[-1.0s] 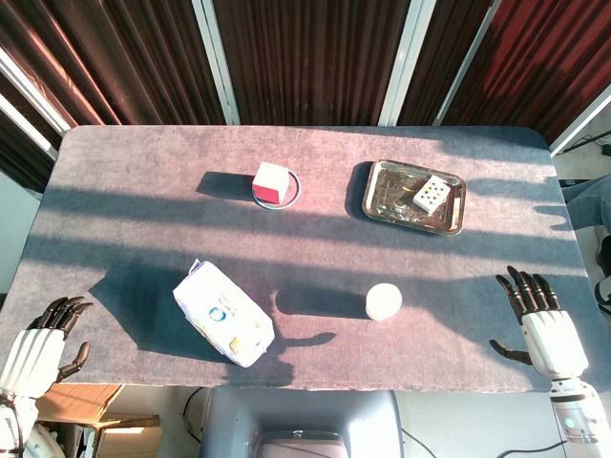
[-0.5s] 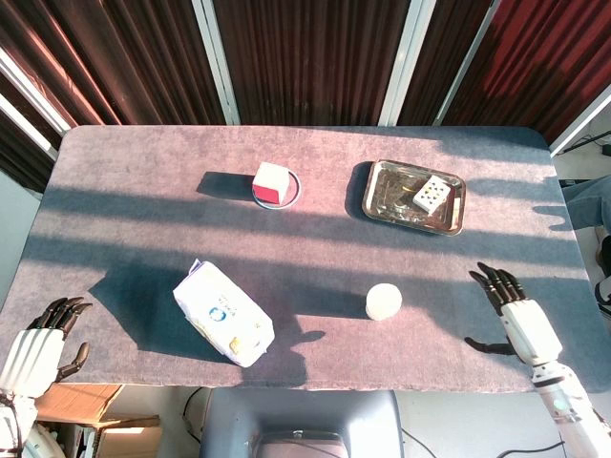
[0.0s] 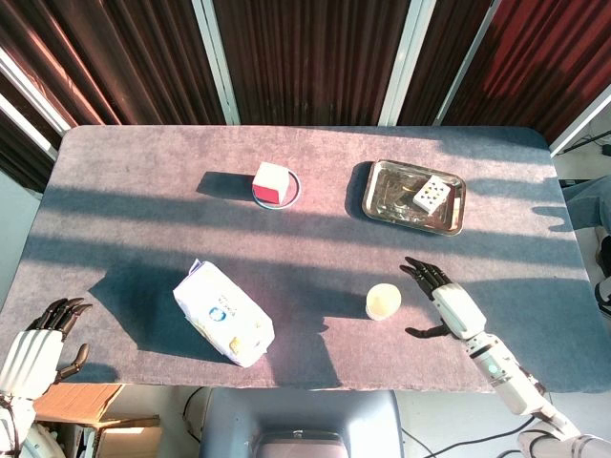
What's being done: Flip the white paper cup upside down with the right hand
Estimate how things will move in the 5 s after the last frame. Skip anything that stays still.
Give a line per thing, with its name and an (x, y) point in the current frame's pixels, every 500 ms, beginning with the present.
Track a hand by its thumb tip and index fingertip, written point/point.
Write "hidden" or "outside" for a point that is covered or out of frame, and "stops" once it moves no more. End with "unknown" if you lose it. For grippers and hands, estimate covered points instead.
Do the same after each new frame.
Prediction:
white paper cup: (383, 302) (383, 302) (385, 303) (396, 300) (410, 297) (404, 304) (398, 295) (401, 297) (398, 289) (414, 282) (420, 281)
right robot hand: (406, 330)/(400, 267) (386, 328)/(377, 270) (383, 323)/(377, 284) (394, 317)/(387, 282) (411, 309)/(398, 277) (415, 310)/(398, 278) (419, 303)/(402, 270) (419, 301)/(405, 270) (420, 291)/(399, 263) (434, 276)/(400, 265) (440, 273)/(401, 267)

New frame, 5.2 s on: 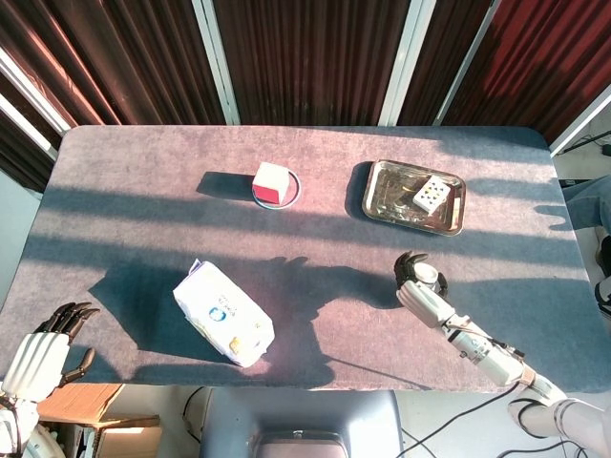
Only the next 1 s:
white paper cup: (420, 282) (408, 302) (408, 302)
right robot hand: (440, 275)/(401, 268) (438, 278)/(387, 266) (440, 292)/(411, 266)

